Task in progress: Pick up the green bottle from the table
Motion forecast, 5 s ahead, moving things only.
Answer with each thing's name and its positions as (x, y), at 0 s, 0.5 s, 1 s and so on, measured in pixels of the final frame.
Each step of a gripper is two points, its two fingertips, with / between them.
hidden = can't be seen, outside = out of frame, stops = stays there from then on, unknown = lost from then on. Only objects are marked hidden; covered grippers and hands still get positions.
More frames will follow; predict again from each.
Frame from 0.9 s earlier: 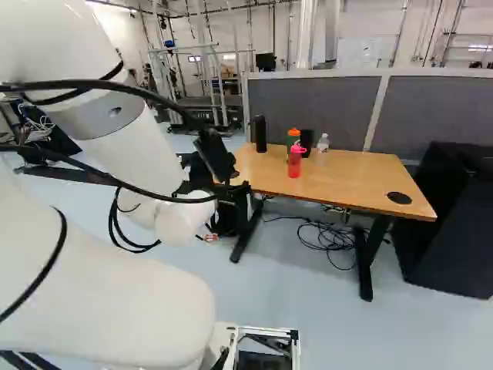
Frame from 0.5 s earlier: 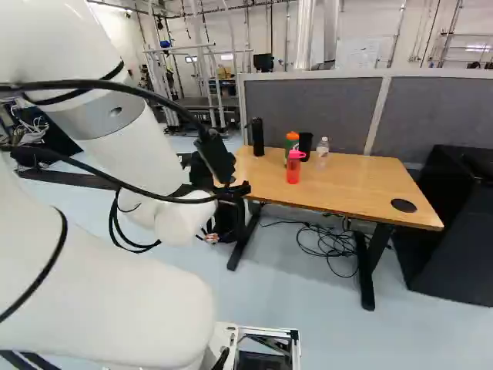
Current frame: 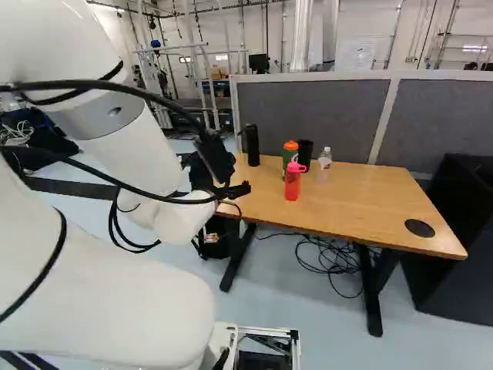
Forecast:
green bottle with orange cap: (290, 160) (290, 170) (290, 170) (290, 170) (290, 170) (290, 170) (290, 170) (290, 170) (289, 170) (289, 169) (286, 166)
black robot gripper: (250, 187)/(233, 174) (251, 183)/(235, 170) (257, 182)/(240, 169) (263, 181)/(245, 168) (270, 180)/(252, 166) (282, 179)/(261, 166) (287, 177)/(266, 164) (290, 174)/(270, 162) (293, 170)/(279, 161) (294, 166)/(284, 160) (292, 164)/(283, 158)

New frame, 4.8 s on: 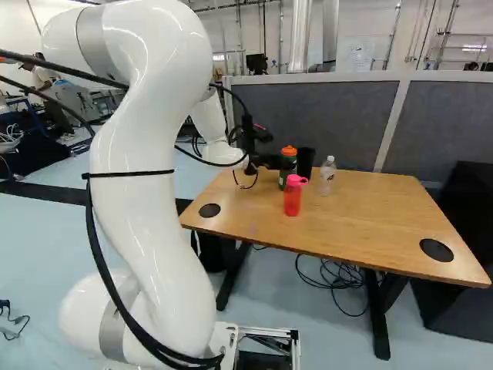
green bottle with orange cap: (288, 168) (284, 164) (279, 160) (270, 156) (263, 154) (261, 154) (259, 155) (254, 159) (248, 164) (240, 173) (235, 181)
black robot gripper: (293, 165)/(285, 160) (290, 161)/(280, 156) (286, 158)/(276, 153) (277, 155)/(267, 149) (271, 153)/(260, 147) (269, 154)/(258, 148) (267, 154)/(257, 149) (262, 159)/(251, 153) (257, 163)/(246, 158) (249, 173)/(238, 167) (243, 180)/(232, 174)

